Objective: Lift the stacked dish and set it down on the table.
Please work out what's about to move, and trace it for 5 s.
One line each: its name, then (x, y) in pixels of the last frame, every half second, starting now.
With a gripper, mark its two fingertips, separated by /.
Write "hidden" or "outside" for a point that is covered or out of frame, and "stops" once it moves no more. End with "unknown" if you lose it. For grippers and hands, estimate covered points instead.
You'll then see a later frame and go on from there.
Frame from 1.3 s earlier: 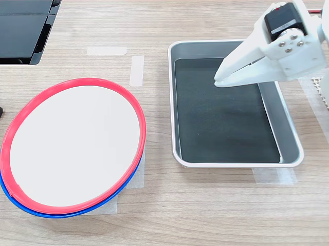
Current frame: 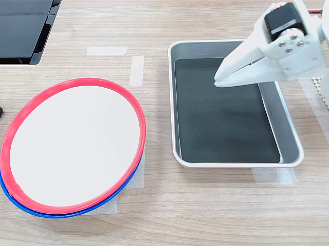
red-rimmed white dish: (73, 146) (73, 146) (73, 146) (73, 146) (73, 146) (70, 146) (63, 136) (51, 96) (57, 67) (93, 54) (104, 49)
gripper: (202, 72)/(202, 72) (203, 73)/(203, 73) (177, 64)/(174, 54) (136, 91)/(125, 75) (123, 114)/(114, 102) (112, 122)/(104, 112) (105, 126)/(104, 125) (93, 110)/(93, 109) (94, 30)/(94, 29) (126, 28)/(126, 28) (120, 41)/(120, 40)

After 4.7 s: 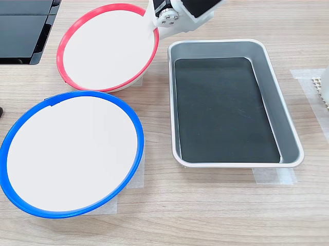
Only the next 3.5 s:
red-rimmed white dish: (107, 49) (101, 50) (95, 51) (100, 53) stops
gripper: (129, 39)/(129, 39) (116, 43)/(116, 43) (118, 45)/(118, 44) (128, 39)/(127, 36) (149, 36)/(146, 28) (180, 42)/(180, 42) (201, 69)/(201, 68) (202, 72)/(202, 72)

